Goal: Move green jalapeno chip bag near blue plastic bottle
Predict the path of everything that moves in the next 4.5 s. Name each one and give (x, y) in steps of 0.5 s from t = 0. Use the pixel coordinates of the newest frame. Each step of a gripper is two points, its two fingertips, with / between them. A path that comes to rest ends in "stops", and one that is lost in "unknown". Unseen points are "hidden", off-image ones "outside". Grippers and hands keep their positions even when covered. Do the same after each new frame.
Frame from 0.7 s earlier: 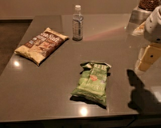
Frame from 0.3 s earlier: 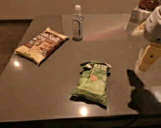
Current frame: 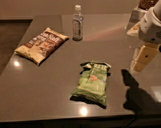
green jalapeno chip bag: (92, 82) (92, 82) (92, 82) (92, 82) (91, 78) (90, 68) (92, 52) (91, 45) (91, 38) (89, 38)
robot gripper: (132, 74)/(127, 33) (121, 78)/(113, 41) (111, 85)/(102, 50) (103, 90)/(94, 61) (97, 82)/(92, 66) (94, 69)/(93, 62) (96, 52)/(96, 47) (94, 45)/(95, 41) (93, 39)/(95, 35) (91, 38)/(92, 35)

